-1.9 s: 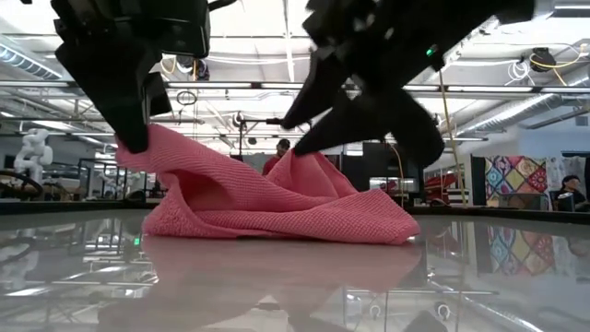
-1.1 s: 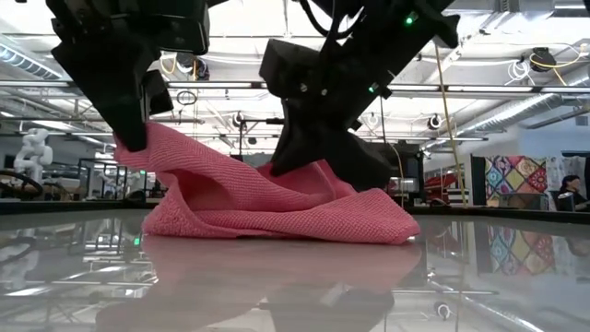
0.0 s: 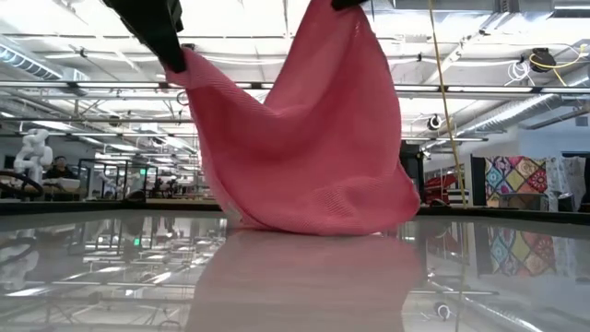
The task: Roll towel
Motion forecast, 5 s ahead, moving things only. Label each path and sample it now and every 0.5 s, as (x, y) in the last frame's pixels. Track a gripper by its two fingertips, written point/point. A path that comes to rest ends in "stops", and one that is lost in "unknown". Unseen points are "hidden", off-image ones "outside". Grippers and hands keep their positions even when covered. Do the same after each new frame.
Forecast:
pink towel: (304, 141) (304, 146) (345, 170) (356, 174) (358, 173) (360, 173) (360, 173) (360, 173) (358, 174) (356, 174) (341, 164)
robot's left gripper: (181, 70)/(180, 70) (179, 72)/(178, 72) (178, 125)/(173, 122) (186, 179)/(179, 181) (185, 216)/(175, 217) (176, 211)/(171, 208) (188, 199)/(187, 197) (203, 191)/(201, 187) (200, 198)/(187, 176) (204, 229)/(202, 226) (204, 139)/(204, 138)
robot's right gripper: (334, 8)/(334, 8) (346, 10)/(346, 10) (381, 69)/(381, 69) (381, 64)/(381, 64) (381, 63)/(381, 63) (380, 63)/(380, 63) (380, 63)/(380, 63) (380, 63)/(380, 63) (380, 63)/(380, 63) (380, 63)/(380, 63) (379, 45)/(379, 45)

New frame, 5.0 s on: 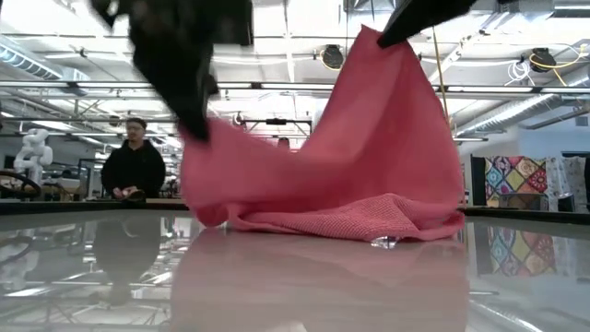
pink towel: (341, 164) (324, 109) (310, 114) (309, 175) (309, 191) (305, 176) (328, 201) (331, 197) (336, 205) (337, 210) (338, 215)
robot's left gripper: (204, 139)/(204, 138) (231, 30)/(231, 30) (226, 43)/(226, 43) (150, 185)/(150, 185) (95, 166)/(95, 166) (24, 78)/(24, 78) (199, 152)/(199, 152) (201, 172)/(201, 172) (200, 202)/(198, 204) (201, 193)/(194, 202) (210, 182)/(201, 189)
robot's right gripper: (379, 45)/(379, 45) (376, 9)/(376, 9) (392, 64)/(392, 64) (462, 159)/(462, 159) (538, 128)/(538, 128) (588, 87)/(588, 87) (443, 151)/(443, 152) (415, 159)/(415, 159) (420, 177)/(420, 177) (424, 185)/(423, 184) (428, 161)/(421, 163)

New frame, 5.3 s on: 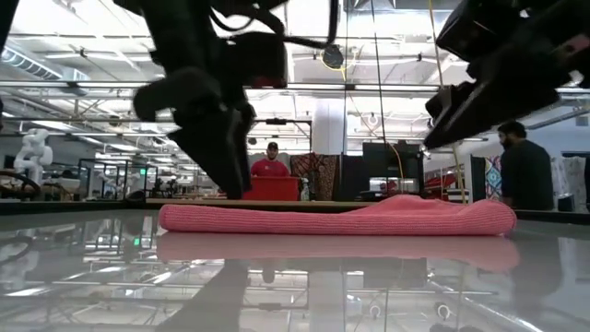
pink towel: (339, 219) (320, 219) (290, 212) (292, 223) (295, 226) (295, 226) (295, 227) (297, 227) (302, 221) (309, 215) (317, 222)
robot's left gripper: (247, 189)/(238, 195) (238, 225)/(229, 232) (235, 234)/(225, 230) (285, 193)/(293, 181) (238, 181)/(213, 190) (254, 207)/(225, 215) (249, 239)/(217, 249) (245, 243)/(206, 252) (223, 250)/(169, 255) (237, 260)/(197, 274) (200, 251)/(193, 254)
robot's right gripper: (444, 136)/(425, 146) (486, 204)/(458, 208) (436, 237)/(425, 230) (389, 202)/(389, 194) (426, 171)/(401, 164) (425, 198)/(381, 174) (372, 251)/(343, 220) (398, 226)/(397, 226) (400, 218)/(400, 218) (400, 208)/(400, 208) (434, 229)/(434, 229)

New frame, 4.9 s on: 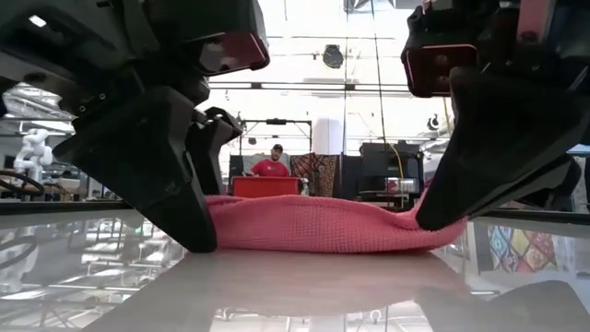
pink towel: (318, 223) (312, 218) (305, 213) (299, 213) (290, 215) (281, 217) (272, 219) (266, 212) (261, 205) (266, 203) (273, 203)
robot's left gripper: (211, 256)/(194, 265) (163, 250)/(162, 249) (200, 247)/(200, 246) (215, 236)/(216, 235) (208, 232)/(209, 231) (190, 222)/(190, 220) (190, 215)/(187, 194) (206, 134)/(194, 113) (200, 91)/(163, 73) (188, 182)/(141, 185) (156, 231)/(56, 243)
robot's right gripper: (431, 229)/(431, 229) (446, 217)/(446, 218) (475, 92)/(439, 107) (432, 168)/(393, 152) (373, 254)/(351, 233) (364, 255)/(352, 241) (360, 251)/(359, 251) (358, 226)/(358, 226) (329, 193)/(329, 193) (327, 184)/(327, 184) (320, 174)/(320, 174)

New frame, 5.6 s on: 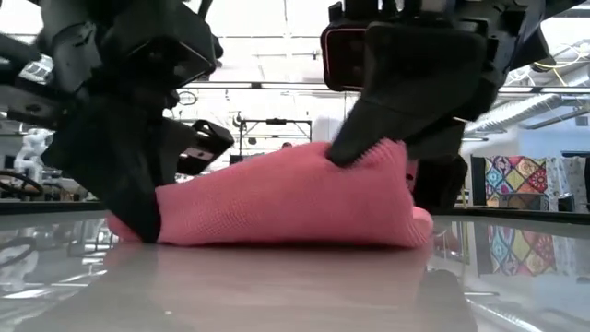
pink towel: (281, 202) (247, 203) (262, 205) (268, 211) (279, 217) (304, 204) (328, 196) (346, 195) (328, 197) (310, 199) (324, 200)
robot's left gripper: (159, 239)/(151, 240) (133, 187)/(131, 186) (136, 191)/(135, 189) (162, 196)/(161, 192) (239, 178)/(219, 155) (226, 135)/(167, 142) (260, 217)/(213, 244) (246, 247)/(243, 248) (239, 189)/(237, 187) (239, 179)/(238, 176) (270, 180)/(269, 175)
robot's right gripper: (335, 164)/(335, 165) (459, 94)/(415, 117) (424, 133)/(379, 131) (392, 262)/(371, 236) (389, 268)/(389, 268) (397, 181)/(397, 181) (414, 182)/(414, 182) (423, 109)/(416, 153) (473, 42)/(415, 75) (418, 193)/(389, 172) (419, 237)/(411, 229)

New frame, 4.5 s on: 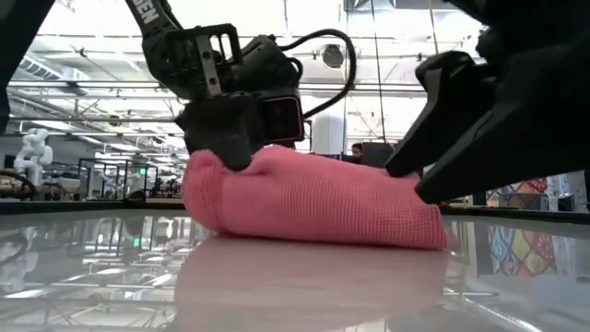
pink towel: (310, 199) (324, 200) (361, 207) (348, 198) (352, 196) (365, 200) (381, 194) (393, 190) (406, 186) (441, 195) (442, 196)
robot's left gripper: (239, 179)/(238, 176) (270, 180)/(269, 175) (284, 160)/(269, 132) (281, 115)/(242, 104) (281, 144)/(250, 148) (294, 188)/(273, 211) (303, 195)/(284, 216) (284, 224)/(282, 225) (267, 168)/(266, 167) (324, 183)/(324, 182) (322, 149)/(321, 144)
robot's right gripper: (418, 193)/(389, 172) (419, 237)/(411, 229) (483, 246)/(482, 247) (414, 170)/(414, 170) (436, 189)/(436, 189) (422, 178)/(422, 178) (422, 153)/(423, 155) (450, 116)/(447, 168) (540, 26)/(484, 92) outside/(524, 115) (551, 229)/(501, 213)

